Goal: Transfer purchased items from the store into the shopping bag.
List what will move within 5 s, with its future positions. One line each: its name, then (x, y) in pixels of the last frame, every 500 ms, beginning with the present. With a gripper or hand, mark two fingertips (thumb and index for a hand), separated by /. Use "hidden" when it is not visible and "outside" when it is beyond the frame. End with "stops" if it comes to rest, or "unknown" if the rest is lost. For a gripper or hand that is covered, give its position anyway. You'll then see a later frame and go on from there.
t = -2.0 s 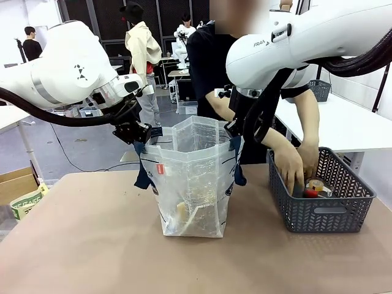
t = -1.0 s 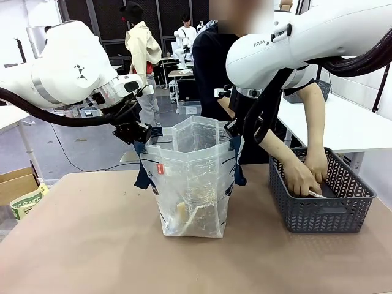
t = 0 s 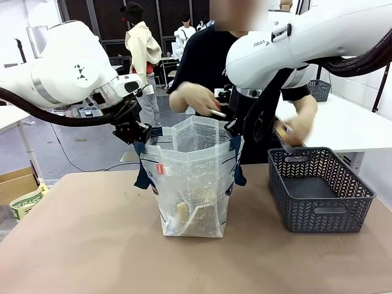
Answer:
gray perforated plastic basket: (320, 190) (320, 190) (320, 190) (320, 190) (320, 190) (320, 190) (320, 190) (318, 183) (312, 145) (315, 118) (330, 112)
yellow tape roll: (282, 132) (229, 118) (198, 110) hidden hidden hidden hidden hidden hidden hidden hidden
red-handled tool: (214, 105) (197, 116) (186, 123) hidden hidden hidden hidden hidden hidden hidden hidden
white marker pen: (214, 111) (190, 120) (175, 124) hidden hidden hidden hidden hidden hidden hidden hidden
hand on the left: (219, 103)/(217, 111) (201, 109)/(198, 117) (195, 115)/(192, 124) (206, 122)/(204, 131) (210, 131)/(208, 140) (192, 147)/(187, 156) (190, 148)/(186, 157) (195, 147)/(192, 156) (247, 132)/(245, 142) (292, 119)/(291, 128) (320, 109)/(320, 118)
hand on the right: (280, 124)/(283, 138) (227, 107)/(231, 127) (208, 104)/(213, 124) (240, 124)/(245, 136) (268, 143)/(272, 148) (274, 152)/(278, 160) (278, 145)/(285, 153) (291, 142)/(296, 153) (281, 117)/(289, 125) (281, 101)/(291, 107) (295, 101)/(301, 105)
robot's left gripper: (147, 153)/(147, 153) (147, 153)/(147, 153) (147, 153)/(147, 153) (147, 153)/(147, 153) (147, 153)/(147, 153) (147, 153)/(147, 153) (147, 153)/(147, 153) (147, 153)/(147, 153) (147, 153)/(147, 153) (158, 150)/(158, 150) (171, 146)/(170, 146)
robot's right gripper: (237, 150)/(237, 150) (237, 150)/(237, 150) (237, 150)/(237, 150) (237, 150)/(237, 150) (237, 150)/(237, 150) (237, 150)/(237, 150) (237, 150)/(237, 150) (237, 150)/(237, 150) (237, 150)/(237, 150) (224, 147)/(223, 147) (215, 147)/(214, 147)

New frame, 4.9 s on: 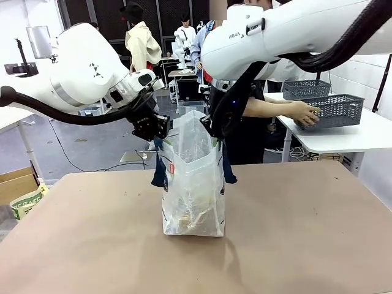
gray perforated plastic basket: (328, 111) (339, 113) (349, 115) stops
hand on the left: (320, 109)/(319, 118) (321, 111)/(323, 119) (322, 113)/(326, 120) (290, 141)/(290, 149) (264, 162)/(261, 171) (260, 163)/(256, 171) stops
hand on the right: (294, 101)/(301, 105) (298, 99)/(302, 105) (302, 98)/(303, 105) outside outside outside outside (292, 85)/(295, 87) (291, 89)/(295, 87) (290, 93)/(294, 88) (288, 97)/(292, 91)
robot's left gripper: (169, 147)/(169, 147) (171, 146)/(171, 146) (178, 149)/(178, 149) (186, 150)/(186, 150) (188, 150)/(188, 150) (188, 150)/(188, 151) (191, 150)/(191, 150) (192, 150)/(192, 150) (198, 146)/(192, 148) (204, 140)/(189, 145) (207, 139)/(187, 145)
robot's right gripper: (216, 147)/(216, 147) (214, 147)/(214, 147) (212, 146)/(212, 146) (206, 144)/(206, 144) (203, 144)/(202, 144) (203, 144)/(202, 144) (201, 145)/(201, 145) (200, 144)/(200, 144) (204, 144)/(195, 143) (211, 141)/(189, 139) (212, 140)/(186, 138)

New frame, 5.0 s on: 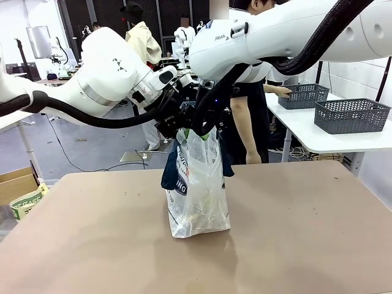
gray perforated plastic basket: (303, 96) (322, 102) (327, 102) stops
hand on the left: (260, 164)/(255, 171) (258, 164)/(253, 171) (256, 163)/(251, 171) (261, 163)/(257, 171) (264, 163)/(260, 171) (252, 161)/(248, 169) (235, 159)/(232, 168) (225, 158)/(223, 167) (225, 159)/(223, 167) (225, 159)/(223, 167) (227, 157)/(225, 164)
hand on the right: (288, 97)/(292, 91) (305, 102)/(309, 96) (306, 99)/(311, 92) outside outside outside outside outside outside outside outside
robot's left gripper: (207, 139)/(187, 145) (209, 138)/(190, 143) (212, 137)/(192, 142) (212, 139)/(193, 144) (214, 138)/(194, 143) (206, 129)/(186, 135) (196, 127)/(177, 133) (194, 129)/(174, 135) (187, 130)/(166, 137) (187, 131)/(166, 137) (189, 135)/(168, 141)
robot's right gripper: (212, 140)/(186, 138) (213, 142)/(186, 140) (210, 142)/(184, 139) (210, 144)/(184, 141) (207, 142)/(181, 138) (208, 131)/(182, 126) (213, 128)/(187, 122) (214, 127)/(189, 120) (216, 128)/(191, 124) (215, 136)/(198, 136) (206, 138)/(202, 138)

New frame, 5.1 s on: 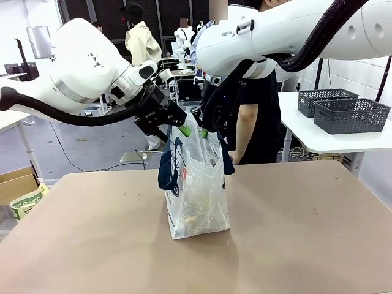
translucent shopping bag with blue handles: (196, 178) (196, 178) (195, 180) (194, 182) stops
robot's left gripper: (189, 135)/(169, 141) (191, 135)/(170, 141) (200, 140)/(180, 146) (204, 137)/(184, 143) (209, 142)/(188, 148) (206, 144)/(190, 148) (201, 147)/(195, 148) (193, 147)/(192, 147) stops
robot's right gripper: (205, 138)/(203, 138) (206, 138)/(205, 138) (196, 140)/(195, 140) (191, 142)/(191, 142) (191, 141)/(190, 141) (191, 141)/(190, 141) (191, 141)/(190, 140) (191, 138)/(190, 138) (190, 138)/(190, 137) (201, 127)/(190, 123) (219, 115)/(198, 104)

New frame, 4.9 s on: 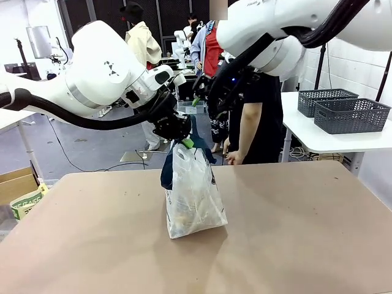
translucent shopping bag with blue handles: (192, 183) (192, 183) (192, 183) (192, 183) (192, 183) (192, 183) (178, 170) (157, 159) (109, 152) (88, 158) (75, 168)
hand on the left: (226, 159)/(229, 164) (225, 159)/(228, 164) (224, 159)/(227, 164) (224, 159)/(227, 164) (224, 159)/(227, 164) (222, 158)/(225, 164) (217, 155)/(221, 160) (215, 152)/(219, 159) (217, 151)/(220, 158) stops
hand on the right: (224, 153)/(226, 156) (223, 153)/(225, 156) (222, 153)/(224, 156) (222, 153)/(224, 156) (221, 153)/(224, 156) (220, 152)/(222, 156) (215, 149)/(218, 153) (212, 147)/(216, 152) (213, 147)/(216, 151) (214, 147)/(218, 151) (216, 146)/(219, 150)
robot's left gripper: (191, 147)/(191, 147) (191, 147)/(191, 147) (191, 147)/(191, 147) (191, 147)/(191, 147) (191, 147)/(191, 147) (191, 147)/(190, 147) (173, 133)/(172, 133) (151, 118)/(150, 118) (100, 109)/(100, 109) (54, 124)/(53, 124) (58, 130)/(57, 130)
robot's right gripper: (214, 117)/(194, 107) (250, 116)/(226, 109) (276, 107)/(259, 110) (278, 109)/(265, 109) stops

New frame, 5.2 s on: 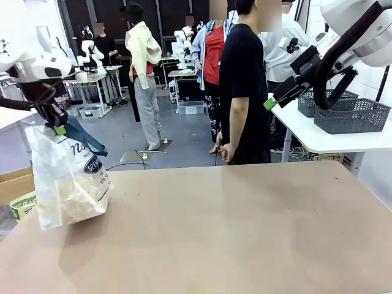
translucent shopping bag with blue handles: (69, 172) (70, 164) (67, 170) (67, 175) stops
robot's left gripper: (62, 134)/(61, 134) (63, 130)/(62, 130) (56, 137)/(56, 137) (54, 144)/(53, 144) (54, 144)/(53, 143) (55, 145)/(52, 142) (57, 146)/(48, 136) (59, 144)/(45, 128) (58, 141)/(44, 125) stops

